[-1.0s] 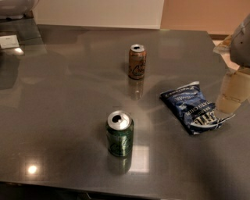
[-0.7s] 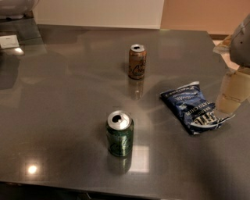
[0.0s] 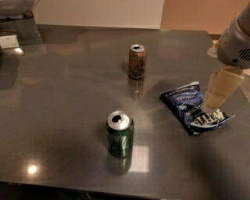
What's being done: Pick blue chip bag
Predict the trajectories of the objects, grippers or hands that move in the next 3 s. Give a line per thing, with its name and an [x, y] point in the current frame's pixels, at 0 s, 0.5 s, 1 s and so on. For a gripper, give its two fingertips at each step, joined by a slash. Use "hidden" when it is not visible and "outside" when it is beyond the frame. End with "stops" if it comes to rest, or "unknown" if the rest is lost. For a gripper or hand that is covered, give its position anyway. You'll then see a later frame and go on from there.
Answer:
blue chip bag: [193, 109] [193, 109] [193, 109] [193, 108] [193, 106] [193, 100] [192, 95]
robot gripper: [208, 111]/[206, 100] [196, 116]/[197, 103] [186, 122]/[191, 105] [184, 123]/[190, 108] [185, 118]/[189, 110] [187, 107]/[189, 104] [189, 97]/[191, 95]

